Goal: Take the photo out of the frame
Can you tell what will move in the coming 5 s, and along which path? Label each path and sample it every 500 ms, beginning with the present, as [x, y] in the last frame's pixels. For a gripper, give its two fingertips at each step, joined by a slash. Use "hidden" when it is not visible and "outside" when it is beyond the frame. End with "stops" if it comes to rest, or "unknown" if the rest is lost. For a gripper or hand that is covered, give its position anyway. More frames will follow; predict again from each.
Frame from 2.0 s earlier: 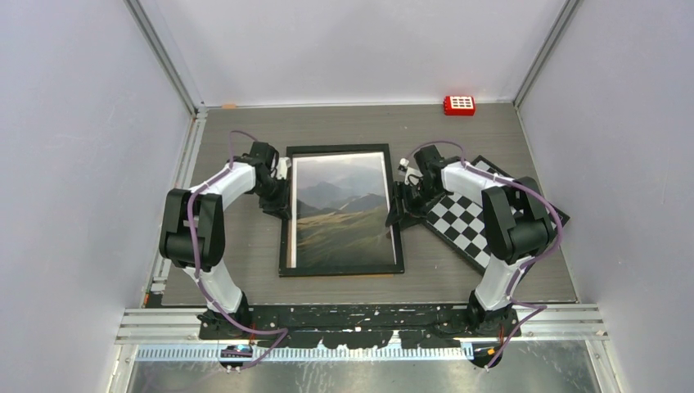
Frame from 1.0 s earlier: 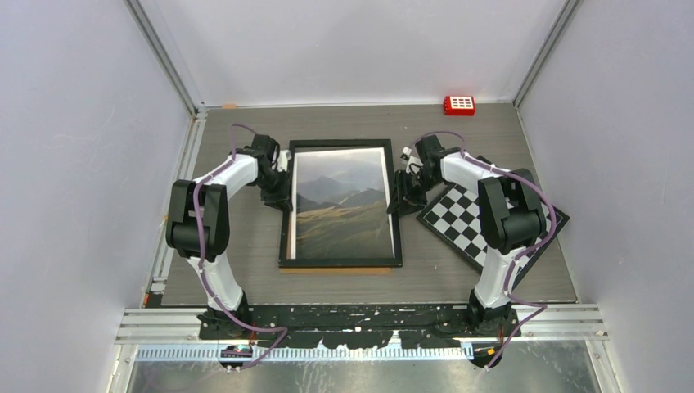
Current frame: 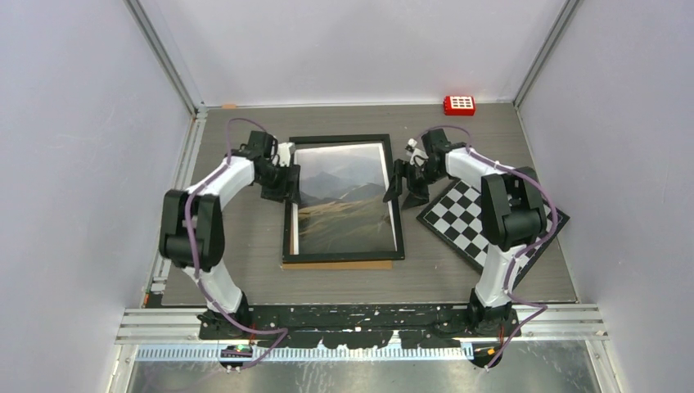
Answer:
black picture frame: [342, 198] [342, 198] [342, 197] [343, 194] [339, 189] [338, 185] [336, 182] stops
robot's left gripper: [284, 201]/[301, 202] [335, 235]/[340, 257] [349, 252]/[350, 259] [352, 249]/[353, 254] [350, 241]/[351, 246] [355, 236]/[356, 241] [351, 233]/[352, 238] [345, 224]/[349, 241] [341, 223]/[348, 247] [320, 225]/[326, 251] [310, 226]/[314, 252]
robot's right gripper: [385, 200]/[402, 207] [398, 210]/[415, 217] [407, 215]/[422, 224] [406, 216]/[421, 225] [406, 221]/[421, 230] [406, 221]/[420, 230] [406, 220]/[419, 229] [406, 229]/[412, 233] [390, 241]/[393, 242] [374, 245]/[377, 244] [374, 246]/[376, 244]

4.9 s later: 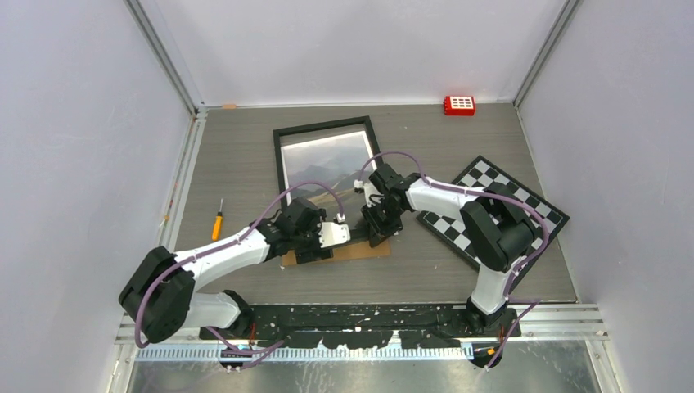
black picture frame: [333, 180] [334, 180] [339, 178] [343, 172] [344, 167] stops
mountain landscape photo: [338, 190] [338, 190] [342, 189] [342, 188] [342, 188] [342, 188] [342, 188] [342, 188] [344, 188] [343, 197] [344, 206]
robot's left gripper: [310, 226]/[314, 252] [309, 225]/[314, 251] [309, 220]/[314, 244] [308, 214]/[313, 236] [307, 205]/[313, 226] [309, 206]/[317, 230] [308, 209]/[318, 233] [307, 209]/[318, 233] [322, 223]/[327, 248] [346, 243]/[346, 266] [353, 248]/[352, 272]
robot's right gripper: [372, 245]/[375, 244] [376, 246]/[379, 244] [380, 246]/[382, 244] [382, 247]/[385, 245] [383, 249]/[388, 245] [395, 218]/[408, 219] [392, 229]/[403, 234] [392, 231]/[395, 233] [392, 231]/[392, 231] [393, 241]/[393, 242] [391, 246]/[391, 246]

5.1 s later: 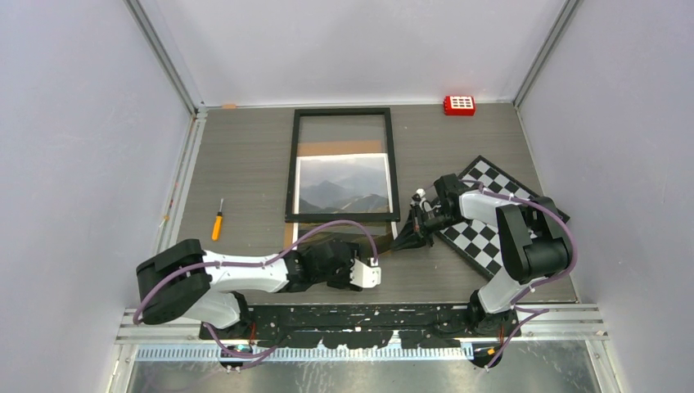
black picture frame: [343, 164] [343, 164] [343, 164] [343, 164] [343, 164] [343, 164] [343, 164] [343, 164] [343, 172] [343, 181] [343, 186]
mountain landscape photo: [344, 207] [338, 219] [332, 231] [322, 237] [314, 209] [291, 145] [245, 105] [228, 109] [230, 112] [248, 110] [279, 105]
robot's left gripper: [350, 247]/[350, 271] [345, 251]/[345, 254] [340, 259]/[340, 260] [321, 251]/[321, 252] [298, 201]/[299, 202] [264, 114]/[265, 115] [222, 90]/[223, 90] [212, 101]/[213, 102] [210, 106]/[211, 106] [212, 110]/[214, 110] [220, 105]/[221, 106]
robot's right gripper: [391, 247]/[391, 248] [393, 249]/[393, 250] [390, 220]/[404, 229] [393, 193]/[413, 192] [392, 165]/[414, 159] [384, 175]/[402, 161] [352, 211]/[361, 189] [343, 227]/[349, 206] [341, 240]/[343, 223] [343, 258]/[343, 244] [343, 271]/[344, 245]

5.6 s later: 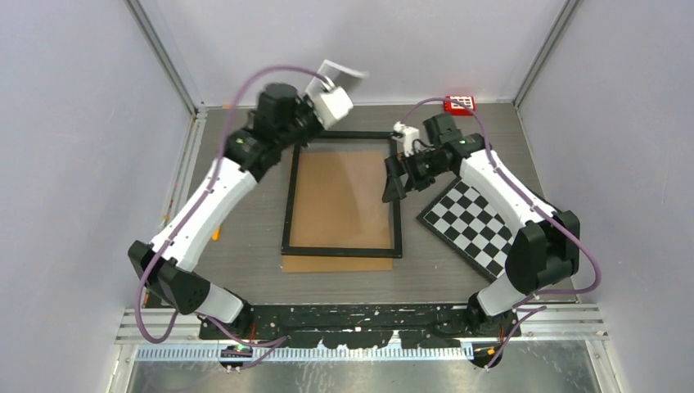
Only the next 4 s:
mountain landscape photo: [320, 99] [327, 154] [340, 174] [344, 183] [342, 190] stops
robot's left gripper: [319, 117]/[319, 118] [333, 188]/[333, 189] [348, 207]/[348, 208] [342, 220]/[342, 221] [342, 204]/[340, 236] [333, 196]/[338, 231] [277, 151]/[303, 170] [217, 181]/[246, 179] [216, 211]/[244, 207]
robot's right gripper: [383, 201]/[403, 191] [399, 203]/[419, 207] [400, 202]/[421, 206] [401, 204]/[421, 209] [401, 204]/[421, 209] [400, 196]/[420, 201] [403, 179]/[424, 180] [434, 191]/[457, 199] [439, 204]/[462, 214]

